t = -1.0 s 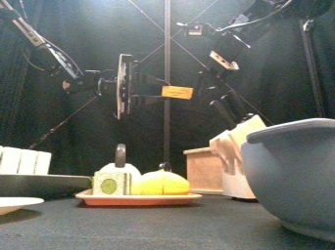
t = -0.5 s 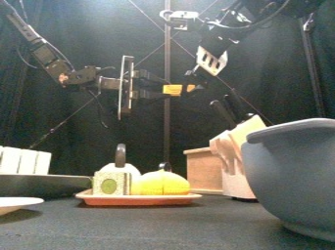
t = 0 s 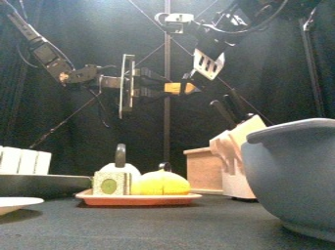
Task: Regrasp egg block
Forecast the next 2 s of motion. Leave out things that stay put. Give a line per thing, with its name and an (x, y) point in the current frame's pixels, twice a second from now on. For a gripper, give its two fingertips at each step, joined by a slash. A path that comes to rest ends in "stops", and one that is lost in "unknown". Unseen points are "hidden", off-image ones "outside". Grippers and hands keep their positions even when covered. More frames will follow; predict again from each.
yellow-orange egg block: (180, 88) (180, 88) (179, 86) (179, 93) (178, 97)
left gripper: (173, 82)/(172, 94) (172, 82)/(171, 94) (172, 82)/(171, 94) (171, 89)/(170, 100) (170, 93)/(169, 103)
right gripper: (181, 95)/(188, 94) (186, 94)/(191, 91) (185, 93)/(190, 90) (190, 99)/(194, 95) (191, 103)/(194, 99)

